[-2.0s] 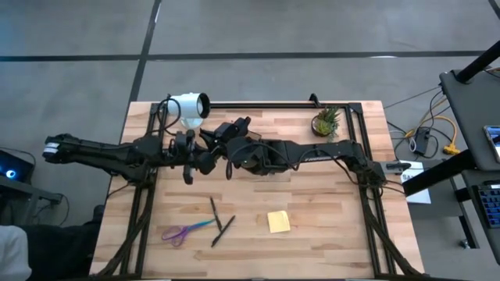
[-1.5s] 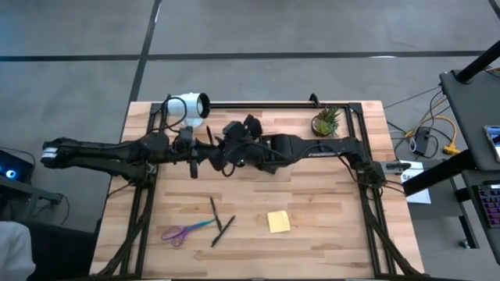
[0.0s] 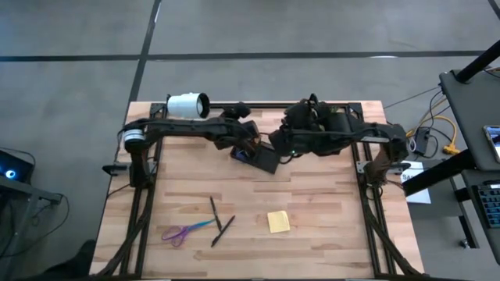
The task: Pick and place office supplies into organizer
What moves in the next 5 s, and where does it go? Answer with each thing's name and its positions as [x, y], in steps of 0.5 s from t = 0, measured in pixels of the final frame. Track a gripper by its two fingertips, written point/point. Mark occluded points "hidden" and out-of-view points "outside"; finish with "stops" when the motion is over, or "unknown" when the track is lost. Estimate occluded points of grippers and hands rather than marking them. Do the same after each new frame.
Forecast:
black pen: [223, 231] [223, 231] [223, 231] [223, 231] [223, 231] [223, 231] [223, 231] [223, 231] [222, 230] [220, 219] [217, 199]
black pen: [216, 214] [216, 214] [216, 214] [216, 214] [216, 214] [216, 214] [216, 214] [216, 214] [215, 212] [214, 204] [213, 200]
robot's left gripper: [228, 109]/[227, 110] [233, 116]/[232, 117] [236, 120]/[234, 121] [240, 125]/[237, 127] [216, 140]/[215, 145] [203, 179]/[204, 184] [197, 194]/[197, 199] [196, 193]/[197, 198] [196, 193]/[197, 197] [199, 189]/[200, 193] [196, 170]/[197, 175]
robot's right gripper: [283, 120]/[292, 115] [284, 120]/[293, 114] [284, 120]/[292, 114] [284, 120]/[292, 115] [275, 152]/[279, 144] [247, 208]/[244, 200] [233, 225]/[229, 218] [235, 224]/[231, 217] [235, 221]/[234, 220] [235, 219]/[235, 218] [229, 208]/[229, 207]

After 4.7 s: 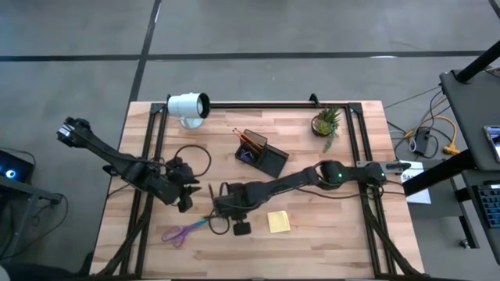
black pen: [220, 213] [216, 190] [220, 167] [226, 165] [224, 162] [223, 159] [223, 158] [223, 157] [225, 149] [234, 131] [242, 129]
robot's left gripper: [200, 184]/[201, 188] [188, 166]/[190, 170] [188, 155]/[192, 162] [204, 147]/[207, 154] [211, 145]/[213, 151] [216, 148]/[216, 153] [218, 151]/[217, 155] [221, 152]/[221, 153] [222, 144]/[222, 144] [226, 124]/[226, 125] [239, 124]/[239, 125]
robot's right gripper: [233, 214]/[233, 213] [228, 196]/[228, 196] [231, 177]/[232, 177] [240, 173]/[240, 173] [240, 171]/[241, 170] [240, 169]/[241, 168] [240, 167]/[241, 166] [240, 166]/[241, 166] [246, 167]/[248, 163] [273, 174]/[278, 170] [288, 168]/[291, 167]

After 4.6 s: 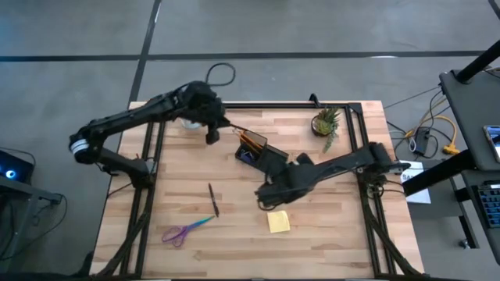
black pen: [236, 126] [243, 130] [248, 138] stops
black pen: [213, 200] [213, 200] [213, 200] [213, 200] [213, 200] [213, 200] [213, 200] [214, 200] [216, 198] [223, 193] [231, 182]
robot's left gripper: [229, 121]/[229, 122] [242, 126]/[242, 127] [247, 134]/[247, 135] [247, 131]/[247, 137] [216, 146]/[216, 154] [211, 176]/[207, 184] [215, 181]/[210, 187] [215, 187]/[211, 191] [214, 188]/[213, 190] [219, 185]/[219, 186] [224, 177]/[224, 178]
robot's right gripper: [280, 172]/[284, 169] [287, 167]/[290, 165] [284, 157]/[287, 155] [277, 153]/[280, 150] [259, 165]/[260, 162] [251, 183]/[251, 179] [256, 192]/[256, 184] [256, 192]/[256, 184] [257, 192]/[257, 184] [263, 191]/[263, 183] [254, 193]/[254, 185]

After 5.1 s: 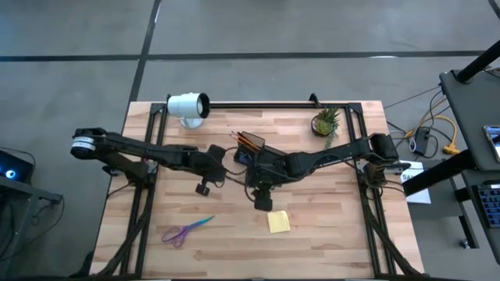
black pen: [233, 180] [235, 177] [236, 175] [238, 173] [238, 172] [239, 171] [239, 171] [240, 167] [245, 157] [253, 143] hidden
robot's left gripper: [225, 174]/[225, 174] [230, 169]/[230, 169] [229, 169]/[229, 169] [230, 169]/[230, 169] [233, 168]/[233, 169] [234, 168]/[234, 168] [234, 167]/[233, 167] [233, 163]/[233, 164] [232, 148]/[232, 158] [227, 144]/[228, 156] [222, 146]/[225, 157]
robot's right gripper: [252, 193]/[252, 185] [249, 184]/[251, 176] [253, 182]/[256, 174] [254, 180]/[256, 172] [252, 180]/[254, 172] [251, 179]/[253, 172] [251, 177]/[252, 174] [251, 172]/[252, 171] [256, 164]/[257, 162] [270, 149]/[271, 147] [273, 145]/[273, 143]

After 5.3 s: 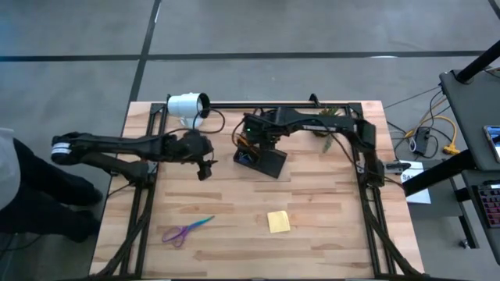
purple and teal scissors: [184, 231] [184, 231] [184, 231] [184, 231] [184, 231] [184, 231] [184, 227] [183, 207] [190, 194] [197, 186] [203, 178]
robot's left gripper: [214, 149]/[218, 159] [200, 155]/[204, 165] [188, 189]/[188, 200] [176, 223]/[178, 231] [175, 236]/[178, 245] [177, 233]/[179, 242] [180, 233]/[180, 235] [174, 212]/[174, 214] [179, 190]/[179, 192] [192, 175]/[191, 177] [197, 164]/[196, 165]
robot's right gripper: [263, 144]/[263, 142] [257, 145]/[257, 138] [243, 192]/[240, 182] [234, 212]/[232, 201] [229, 214]/[228, 203] [229, 214]/[228, 203] [229, 214]/[229, 203] [234, 204]/[238, 195] [219, 210]/[222, 201] [212, 191]/[216, 182] [212, 181]/[217, 173]

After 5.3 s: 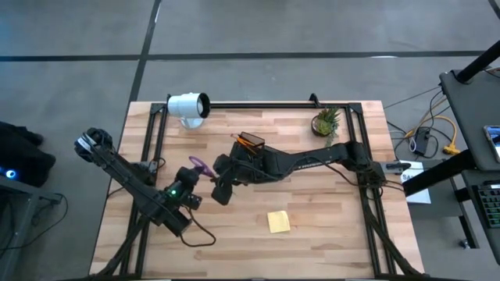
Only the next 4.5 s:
purple and teal scissors: [207, 173] [213, 155] [220, 137] [232, 122] [241, 118] [243, 124] [243, 130] stops
robot's left gripper: [203, 169]/[202, 170] [203, 167]/[203, 170] [189, 159]/[193, 166] [182, 152]/[188, 158] [182, 152]/[188, 158] [183, 152]/[188, 159] [183, 152]/[188, 159] [187, 161]/[192, 167] [185, 152]/[187, 158] [189, 159]/[190, 165]
robot's right gripper: [211, 178]/[215, 170] [216, 170]/[216, 169] [225, 141]/[226, 140] [235, 123]/[236, 123] [241, 121]/[242, 121] [246, 127]/[247, 127] [241, 137]/[246, 133] [232, 161]/[238, 154] [265, 163]/[268, 156] [275, 177]/[277, 172]

